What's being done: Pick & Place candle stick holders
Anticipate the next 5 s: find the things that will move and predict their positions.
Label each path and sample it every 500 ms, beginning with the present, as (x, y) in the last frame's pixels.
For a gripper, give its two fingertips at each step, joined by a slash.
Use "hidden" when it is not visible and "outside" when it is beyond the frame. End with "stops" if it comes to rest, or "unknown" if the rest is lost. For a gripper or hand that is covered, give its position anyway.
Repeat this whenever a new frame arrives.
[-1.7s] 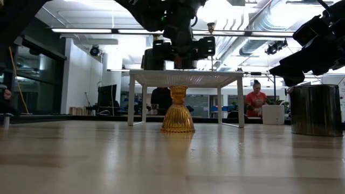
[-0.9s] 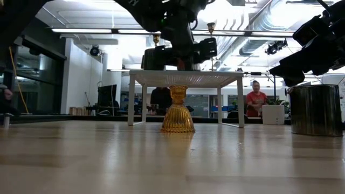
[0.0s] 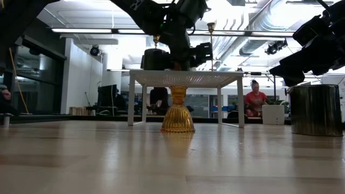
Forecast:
robot's left gripper: (175, 68)/(195, 66) (174, 71)/(195, 69) (175, 70)/(196, 70) (177, 62)/(198, 62) (179, 55)/(200, 55) (179, 48)/(200, 49) (184, 35)/(205, 35) (201, 22)/(221, 21) (221, 27)/(236, 24) (222, 54)/(229, 52) (216, 60)/(216, 60)

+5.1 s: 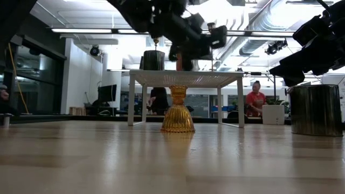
robot's left gripper: (210, 59)/(210, 59) (202, 59)/(202, 59) (199, 63)/(199, 63) (195, 64)/(195, 64) (195, 65)/(195, 65) (198, 64)/(198, 64) (207, 36)/(207, 36) (190, 30)/(190, 30) (155, 35)/(155, 35) (130, 36)/(130, 36) (111, 35)/(111, 35)

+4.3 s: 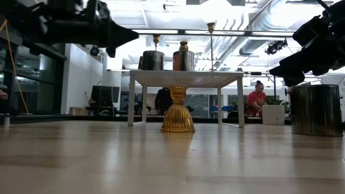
robot's left gripper: (140, 35)/(140, 35) (117, 33)/(117, 33) (107, 36)/(107, 36) (95, 48)/(95, 48) (94, 60)/(94, 60) (93, 63)/(93, 63) (92, 66)/(92, 66) (94, 61)/(94, 61) stops
robot's right gripper: (279, 66)/(270, 73) (279, 66)/(270, 73) (279, 66)/(270, 73) (279, 66)/(270, 73) (279, 66)/(270, 73) (279, 66)/(270, 73) (279, 66)/(270, 73) (279, 66)/(270, 73) (278, 66)/(269, 72) (281, 37)/(271, 50) (289, 27)/(285, 42)

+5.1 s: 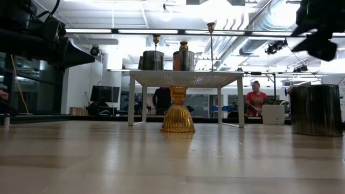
steel mug: (316, 110) (316, 110) (316, 110) (316, 110) (316, 110) (315, 110) (314, 110) (307, 99) (293, 70) (280, 41) (248, 34)
robot's right gripper: (291, 37)/(291, 50) (304, 41)/(314, 58) (307, 54)/(326, 71) (303, 72)/(323, 82) (300, 81)/(320, 88) (300, 88)/(323, 94) (300, 104)/(321, 107) (299, 103)/(321, 107) (296, 76)/(319, 82) (271, 35)/(287, 45) (240, 29)/(255, 38)

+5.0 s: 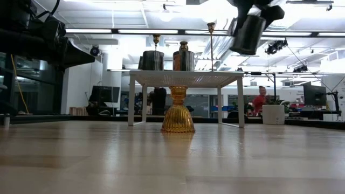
steel mug: (248, 34) (224, 50) (217, 54) (217, 57) (217, 59) (217, 61) (218, 61) (218, 61) (218, 61) (216, 61) (215, 62)
robot's right gripper: (240, 29)/(255, 38) (216, 44)/(235, 50) (208, 49)/(228, 55) (209, 53)/(229, 57) (209, 57)/(228, 61) (207, 58)/(229, 61) (209, 47)/(230, 52) (218, 30)/(236, 36) (244, 39)/(248, 41) (239, 62)/(239, 62) (230, 69)/(230, 69)

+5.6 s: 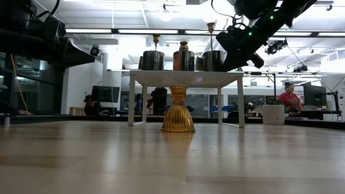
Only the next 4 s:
robot's right gripper: (221, 71)/(221, 71) (235, 65)/(235, 65) (276, 56)/(276, 56) outside outside outside outside outside outside

